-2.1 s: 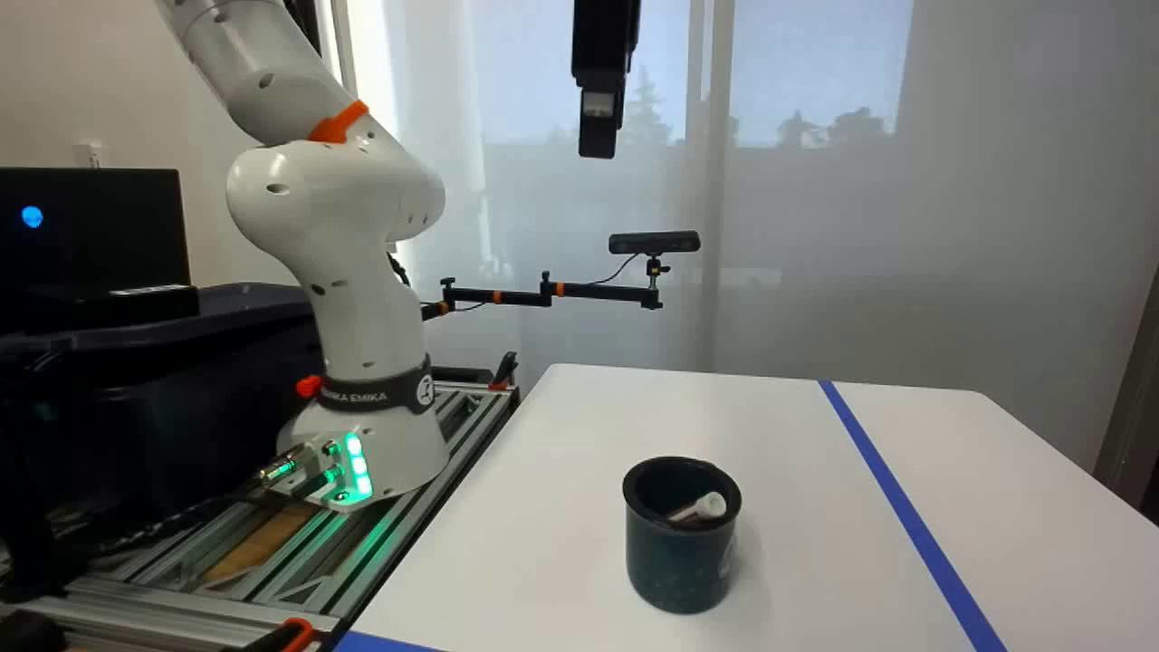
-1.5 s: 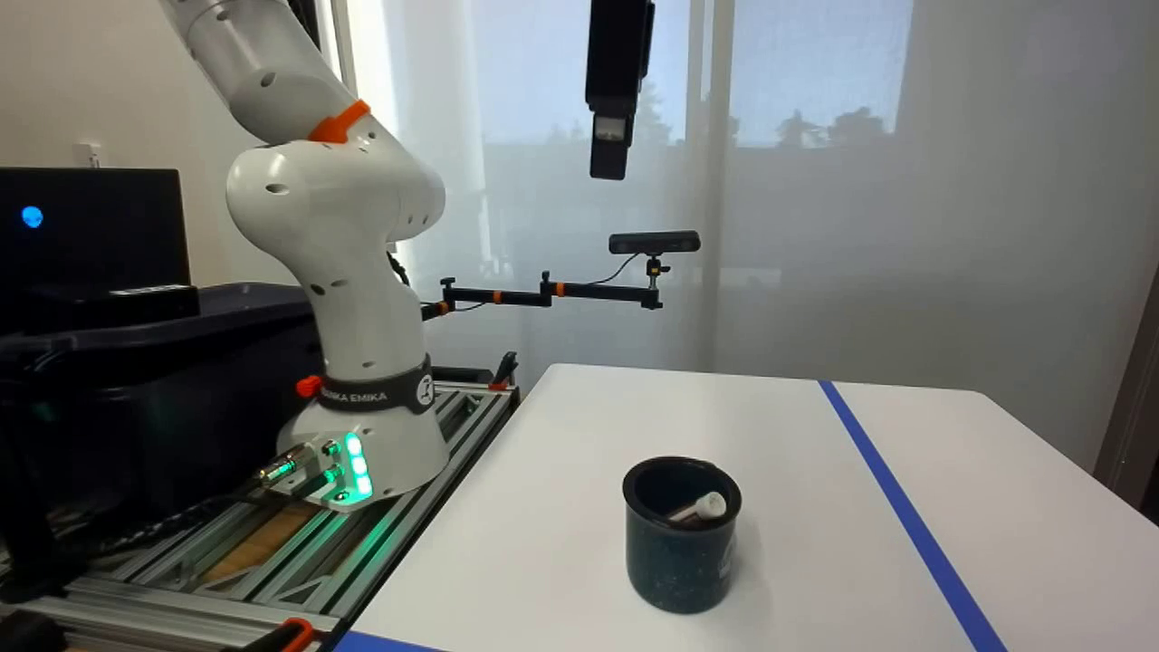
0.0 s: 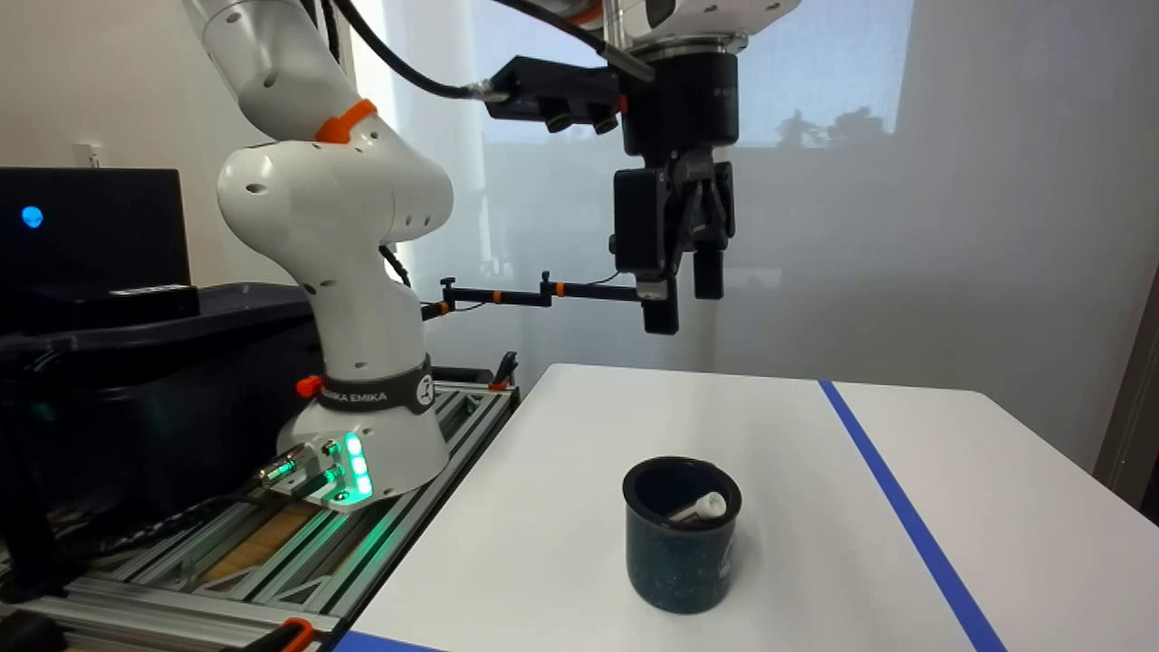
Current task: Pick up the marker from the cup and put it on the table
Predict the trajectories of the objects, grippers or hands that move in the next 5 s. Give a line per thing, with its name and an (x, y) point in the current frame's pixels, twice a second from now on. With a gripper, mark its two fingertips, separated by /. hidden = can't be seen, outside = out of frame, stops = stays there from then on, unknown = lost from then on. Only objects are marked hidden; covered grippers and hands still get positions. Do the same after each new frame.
gripper: (663, 334)/(706, 302) (627, 360)/(700, 334) (630, 387)/(715, 365) (652, 425)/(738, 402) (652, 450)/(738, 429) (668, 471)/(736, 453) (677, 483)/(740, 464) (678, 504)/(729, 489) (680, 515)/(727, 501) (685, 518)/(731, 503) (706, 515)/(727, 508)

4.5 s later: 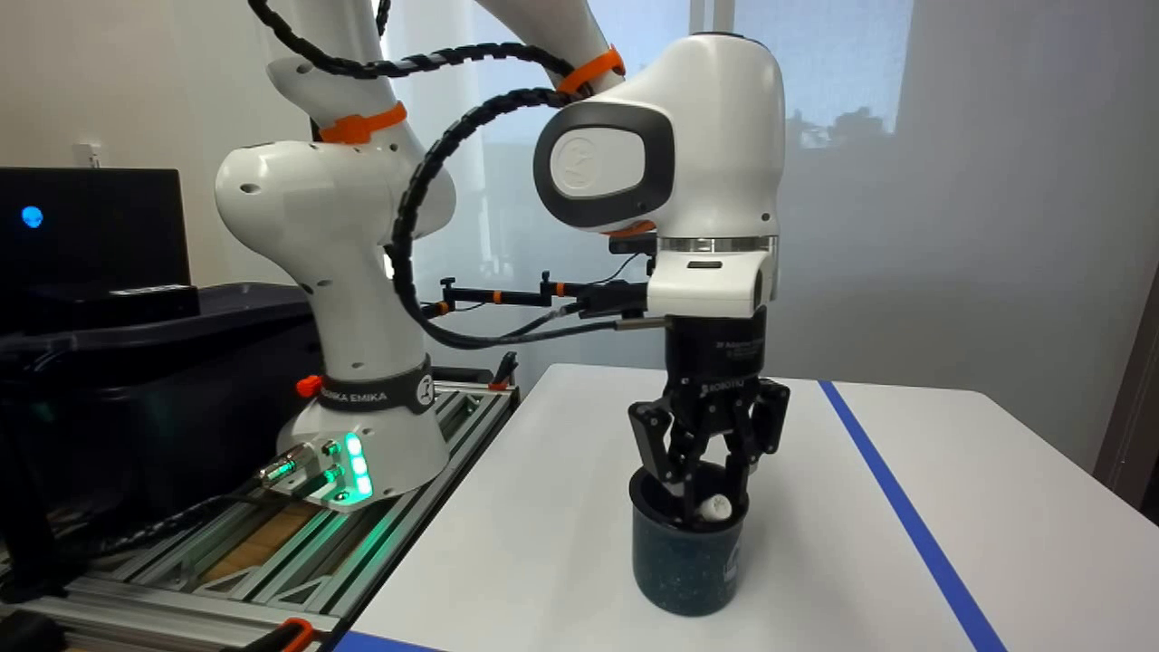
brown Expo marker: (694, 520) (694, 515) (695, 510) (693, 510) (688, 518) (688, 518) (688, 518) (688, 518) (688, 518) (689, 508) (692, 488)
gripper: (684, 518)/(732, 503) (705, 515)/(728, 507) (706, 515)/(728, 507) (690, 479)/(710, 472) (670, 446)/(692, 439) (649, 445)/(718, 425) (672, 464)/(729, 450) (682, 481)/(729, 471) (684, 496)/(724, 488) (688, 514)/(727, 507) (705, 520)/(726, 516)

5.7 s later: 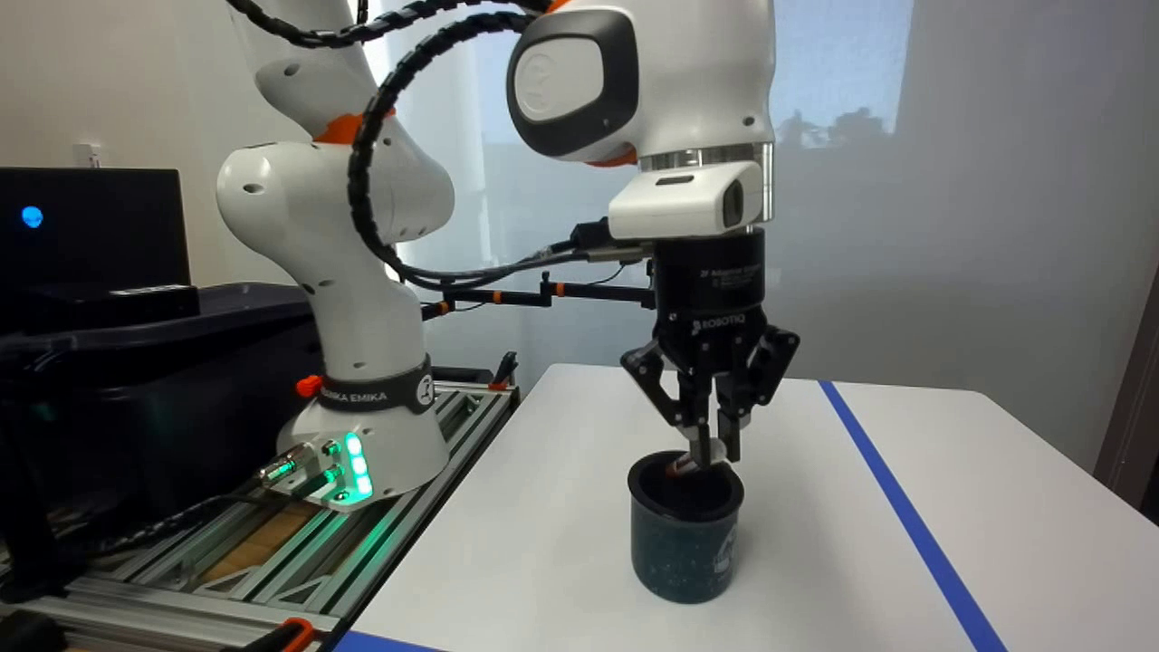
brown Expo marker: (695, 460) (708, 424) (741, 440) (779, 502) (795, 548) (794, 590) (781, 613) stops
gripper: (702, 464)/(724, 459) (704, 435)/(732, 427) (741, 460)/(769, 452) (786, 524)/(813, 516) (799, 581)/(825, 573) (802, 635)/(826, 627) outside/(842, 647) outside/(857, 650) outside (803, 580)/(863, 531) (781, 422)/(826, 378)

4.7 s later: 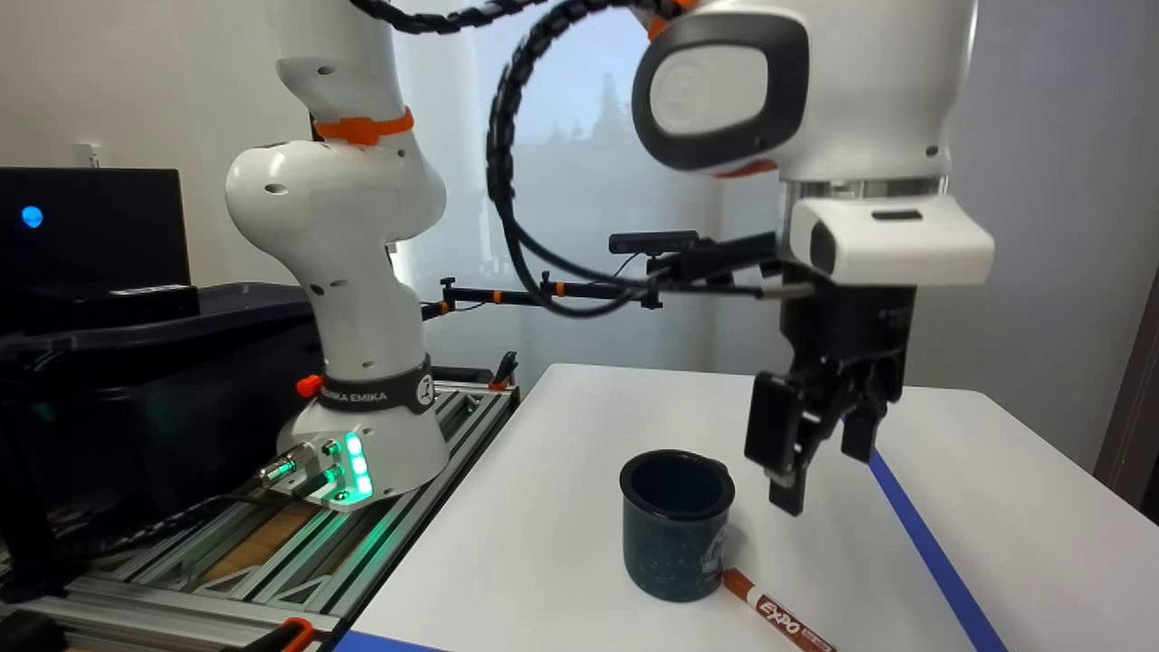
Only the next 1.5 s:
gripper: (787, 512)/(852, 464) (778, 404)/(809, 363) (774, 393)/(786, 357) (772, 394)/(783, 357)

